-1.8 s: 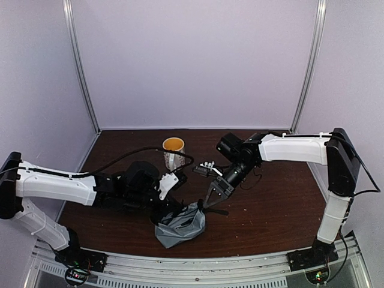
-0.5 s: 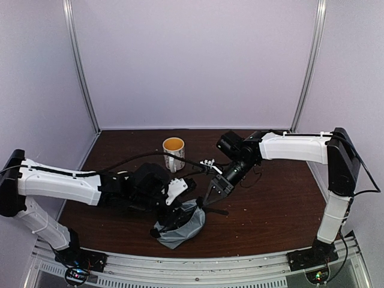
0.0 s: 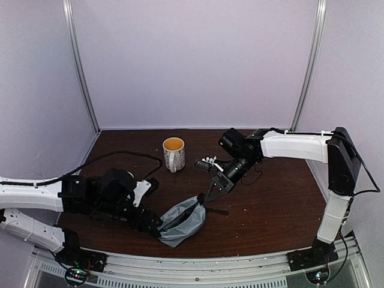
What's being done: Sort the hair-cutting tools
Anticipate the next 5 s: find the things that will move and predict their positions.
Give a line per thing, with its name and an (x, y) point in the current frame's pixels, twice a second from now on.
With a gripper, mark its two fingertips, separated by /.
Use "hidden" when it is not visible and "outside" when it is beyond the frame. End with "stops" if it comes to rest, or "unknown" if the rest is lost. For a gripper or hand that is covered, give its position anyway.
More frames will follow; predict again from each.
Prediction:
grey zippered pouch: (181, 221) (180, 219) (173, 214) (166, 216) stops
black comb: (205, 209) (205, 209) (205, 209) (205, 209) (205, 209) (205, 209) (205, 209) (210, 205) (221, 202) stops
robot's left gripper: (149, 213)/(162, 223) (150, 235)/(154, 236) (143, 224)/(143, 224) (134, 221)/(135, 221) (120, 201)/(134, 206) (123, 173)/(140, 179) (127, 167)/(144, 173) (132, 164)/(150, 170) (159, 164)/(176, 170) (183, 178)/(198, 181) (185, 175)/(199, 177)
robot's right gripper: (206, 200)/(206, 200) (206, 200)/(206, 200) (209, 191)/(209, 191) (211, 195)/(214, 192) (223, 209)/(225, 202) (222, 213)/(223, 206) (221, 214)/(223, 207) (227, 209)/(228, 206) (241, 206)/(242, 203) (242, 204)/(243, 200) (241, 208)/(243, 203)

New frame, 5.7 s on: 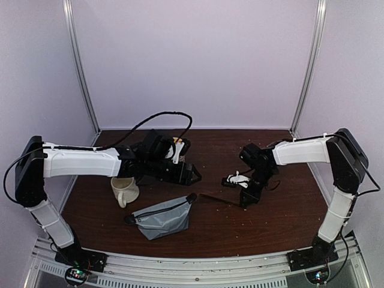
robot's left gripper: (186, 177)/(201, 179) (187, 183)/(201, 185) (192, 191)/(203, 193) (193, 196)/(203, 198) (191, 198)/(201, 199) (191, 204)/(201, 204) (194, 204)/(205, 204) stops
robot's right gripper: (241, 206)/(241, 205) (241, 210)/(242, 208) (246, 208)/(247, 203) (243, 212)/(245, 206) (242, 213)/(243, 209) (241, 212)/(242, 209) (241, 212)/(242, 209) (241, 212)/(243, 207) (242, 211)/(244, 205) (242, 212)/(245, 204) (244, 216)/(246, 208)

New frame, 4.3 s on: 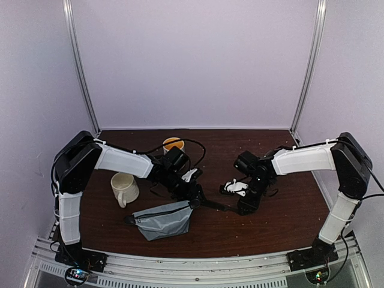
black comb: (220, 207) (223, 207) (224, 206) (223, 205) (221, 206) (219, 209) (218, 210) (218, 211) (219, 197) (220, 184) (218, 185)
robot's left gripper: (197, 204)/(206, 203) (197, 204)/(206, 203) (196, 203)/(205, 202) (195, 203)/(204, 201) (198, 201)/(208, 199) (201, 201)/(205, 199) (199, 206)/(203, 204) (201, 204)/(201, 204) (203, 184)/(204, 184) (203, 175)/(203, 175) (200, 177)/(200, 177)
robot's right gripper: (241, 214)/(244, 205) (244, 212)/(247, 203) (244, 213)/(245, 210) (243, 213)/(244, 210) (243, 212)/(244, 210) (240, 214)/(241, 213) (240, 214)/(241, 213) (240, 215)/(241, 213) (248, 197)/(249, 190) (248, 192)/(248, 188) (250, 189)/(249, 183)

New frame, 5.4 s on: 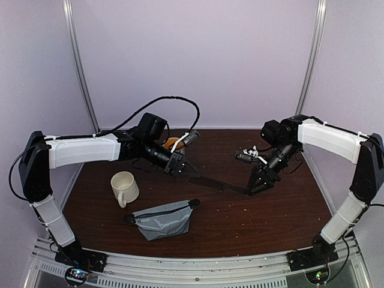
black comb: (218, 185) (219, 185) (217, 184) (200, 197) (174, 210) (168, 210) (164, 207) (163, 210) stops
robot's left gripper: (200, 176)/(200, 176) (200, 175)/(201, 176) (155, 182)/(163, 186) (133, 198)/(145, 203) (127, 208)/(140, 210) (126, 214)/(134, 215) (130, 216)/(131, 216) stops
robot's right gripper: (249, 195)/(247, 190) (247, 196)/(247, 196) (249, 186)/(249, 185) (230, 189)/(230, 187) (214, 195)/(214, 193) (209, 192)/(208, 191) (199, 194)/(198, 192) (190, 199)/(190, 197) (185, 201)/(185, 199) (184, 207)/(183, 205) (181, 210)/(179, 201)

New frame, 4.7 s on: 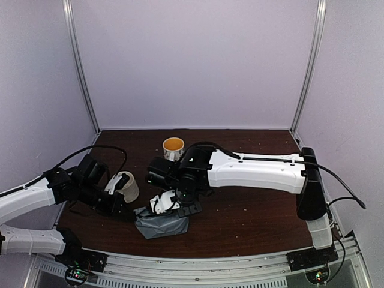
robot's left gripper: (132, 214)/(132, 214) (129, 210)/(132, 210) (129, 174)/(135, 184) (166, 189)/(170, 200) (180, 195)/(182, 205) (182, 200)/(184, 208) (179, 202)/(181, 206) (178, 208)/(179, 211) (179, 205)/(179, 206) (179, 207)/(179, 208) (181, 209)/(181, 210)
robot's right gripper: (183, 207)/(183, 205) (186, 208)/(183, 196) (209, 196)/(213, 189) (195, 205)/(199, 205) (191, 202)/(192, 202) (190, 200)/(191, 201) (190, 201)/(191, 201) (192, 200)/(193, 200) (193, 199)/(193, 199) stops

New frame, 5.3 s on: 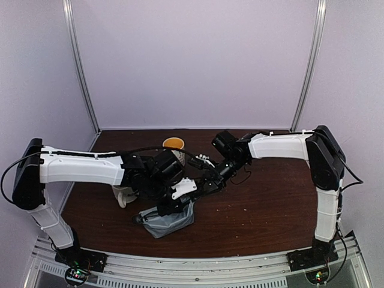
grey zippered pouch: (167, 217) (170, 216) (171, 215) (172, 215) (172, 215) (172, 215) (172, 214) (177, 211) (185, 206) (189, 204) (198, 197)
robot's left gripper: (180, 209)/(181, 212) (175, 203)/(178, 211) (182, 200)/(185, 208) (184, 200)/(185, 204) (186, 202)/(187, 203) (185, 202)/(185, 202) (180, 198)/(182, 203) (147, 196)/(155, 203) (139, 209)/(149, 211) (154, 206)/(156, 206) (169, 198)/(169, 198)
robot's right gripper: (196, 195)/(196, 195) (196, 195)/(196, 195) (199, 195)/(199, 195) (201, 195)/(202, 195) (201, 195)/(202, 195) (200, 195)/(201, 195) (201, 194)/(201, 195) (204, 191)/(204, 192) (216, 188)/(216, 188) (219, 190)/(220, 190) (230, 179)/(233, 178)

